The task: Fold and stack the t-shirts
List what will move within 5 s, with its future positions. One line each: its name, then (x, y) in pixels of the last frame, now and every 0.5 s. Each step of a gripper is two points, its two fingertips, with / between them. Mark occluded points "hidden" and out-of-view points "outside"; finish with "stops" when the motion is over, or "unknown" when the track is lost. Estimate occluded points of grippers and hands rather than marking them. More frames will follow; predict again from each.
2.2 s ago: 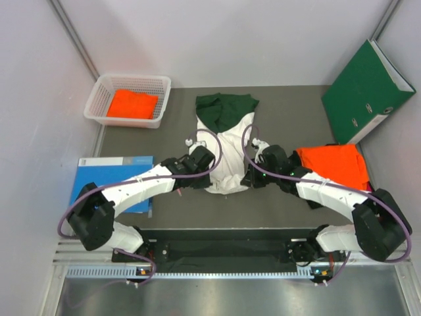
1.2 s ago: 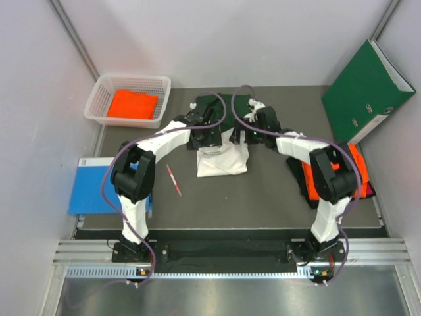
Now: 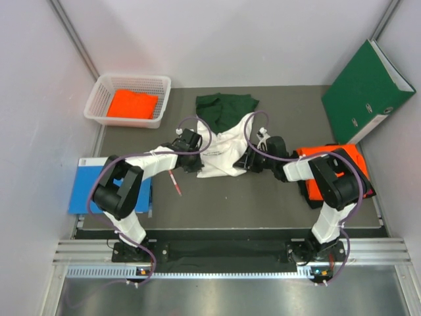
robot's left gripper: (200, 170)/(200, 170) (197, 170)/(197, 170) (197, 174)/(197, 174) (198, 174)/(198, 174) (189, 179)/(207, 172) (206, 174)/(206, 174) (200, 187)/(200, 187) (205, 158)/(205, 158) (205, 127)/(205, 127) (207, 118)/(207, 118) (189, 123)/(206, 116)
robot's right gripper: (234, 165)/(239, 167) (231, 169)/(240, 171) (235, 176)/(237, 176) (237, 178)/(238, 178) (238, 179)/(239, 179) (238, 180)/(239, 180) (244, 196)/(245, 196) (237, 160)/(238, 160) (235, 127)/(236, 127) (238, 117)/(239, 117) (239, 116)/(257, 117)

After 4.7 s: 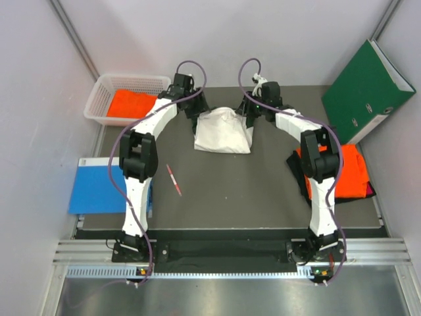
folded orange t-shirt: (334, 172) (334, 172) (334, 172) (334, 172) (334, 172) (334, 172) (334, 172) (334, 172) (334, 172) (334, 172) (321, 171)
folded black t-shirt: (332, 176) (332, 176) (332, 176) (332, 176) (332, 176) (332, 176) (332, 176) (332, 176) (332, 176) (332, 176) (319, 176)
robot's left gripper: (200, 115)/(210, 112) (189, 124)/(206, 117) (214, 113)/(214, 113) (217, 116)/(217, 116) (210, 116)/(210, 116) (202, 117)/(202, 117) (200, 146)/(215, 139) (225, 157)/(241, 156) (203, 146)/(221, 143) (193, 145)/(211, 141) (188, 145)/(206, 141)
robot's right gripper: (236, 112)/(240, 112) (242, 117)/(259, 118) (228, 107)/(228, 107) (223, 115)/(223, 115) (227, 114)/(227, 114) (234, 120)/(234, 120) (246, 124)/(260, 130) (262, 128)/(286, 128) (294, 170)/(307, 164) (302, 168)/(302, 168) (268, 167)/(268, 167)

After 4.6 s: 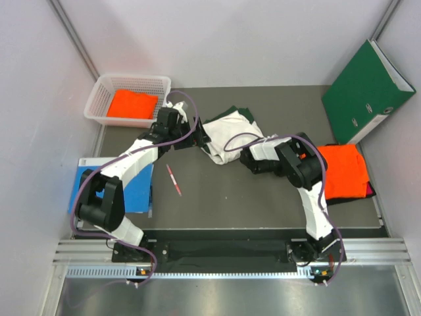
white and green t-shirt: (230, 135) (230, 135) (230, 135) (230, 135) (230, 136) (229, 137) (227, 138) (226, 138) (225, 138) (223, 141) (240, 145)
folded orange t-shirt: (334, 172) (319, 171) (304, 171) (297, 171) stops
folded black t-shirt: (332, 176) (317, 176) (302, 175) (295, 175) stops
green ring binder: (366, 93) (360, 98) (353, 103) (351, 105) stops
robot's left gripper: (192, 144)/(210, 140) (187, 145)/(205, 141) (187, 145)/(205, 139) (194, 162)/(208, 152) (204, 152)/(215, 142) (211, 150)/(211, 150) (204, 151)/(204, 151) (204, 151)/(204, 151) (203, 151)/(204, 151) (198, 154)/(204, 150) (182, 153)/(198, 143)
robot's right gripper: (300, 168)/(300, 168) (261, 168)/(261, 168) (246, 170)/(264, 162) (249, 142)/(271, 140) (240, 127)/(259, 128) (250, 124)/(263, 131) (245, 123)/(257, 130) (243, 129)/(254, 136) (232, 133)/(245, 138) (235, 144)/(236, 144) (244, 141)/(245, 141)

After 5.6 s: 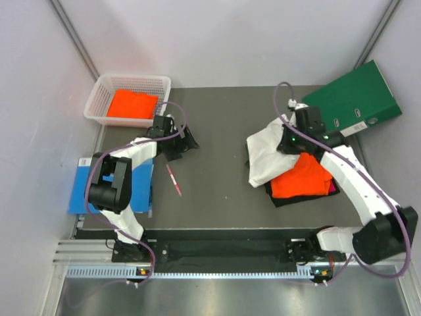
white and green t-shirt: (272, 151) (289, 158) (297, 162) stops
robot's left gripper: (182, 156)/(198, 147) (183, 158)/(199, 149) (191, 161)/(208, 153) (240, 161)/(257, 160) (267, 170)/(278, 171) (273, 174)/(285, 176) (270, 173)/(281, 175) (276, 176)/(278, 176) (278, 180)/(278, 180) (281, 188)/(281, 188) (270, 192)/(281, 195)
robot's right gripper: (281, 148)/(281, 148) (315, 164)/(316, 164) (317, 170)/(320, 172) (315, 147)/(339, 158) (302, 147)/(323, 156) (304, 145)/(326, 155) (303, 135)/(325, 143) (295, 149)/(315, 158) stops

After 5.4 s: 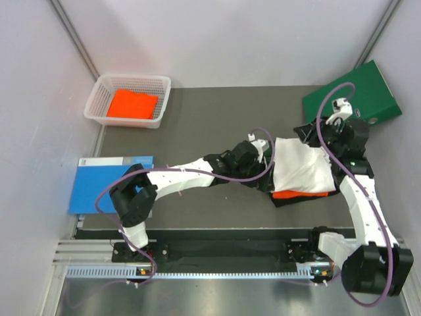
robot's left gripper: (254, 181)/(273, 188) (216, 162)/(236, 163) (211, 161)/(232, 162) (212, 163)/(232, 163) (213, 165)/(232, 165) (215, 166)/(234, 166) (247, 135)/(264, 134) (267, 146)/(280, 146) (281, 147)/(282, 147) (275, 147)/(275, 147) (271, 147)/(272, 147)
robot's right gripper: (295, 128)/(299, 129) (260, 154)/(260, 154) (259, 175)/(259, 175) (268, 163)/(268, 163) (280, 190)/(280, 190) (290, 154)/(290, 154) (290, 152)/(290, 152) (300, 143)/(300, 143) (301, 144)/(301, 144) (306, 146)/(306, 146) (308, 148)/(308, 148)

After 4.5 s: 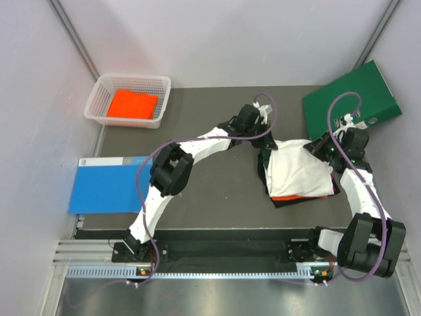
robot's left gripper: (276, 147)/(276, 147) (272, 147)/(272, 147) (268, 150)/(268, 150) (259, 151)/(271, 151) (246, 143)/(264, 145) (273, 166)/(273, 166) (282, 186)/(282, 186) (281, 189)/(281, 189) (271, 181)/(271, 181) (235, 146)/(235, 146) (233, 147)/(233, 147)
robot's right gripper: (305, 146)/(305, 146) (308, 148)/(308, 148) (306, 144)/(306, 144) (302, 145)/(306, 147) (306, 130)/(325, 138) (304, 162)/(304, 162) (305, 161)/(305, 161) (310, 165)/(310, 165) (303, 156)/(303, 156) (284, 188)/(284, 188) (286, 167)/(286, 167)

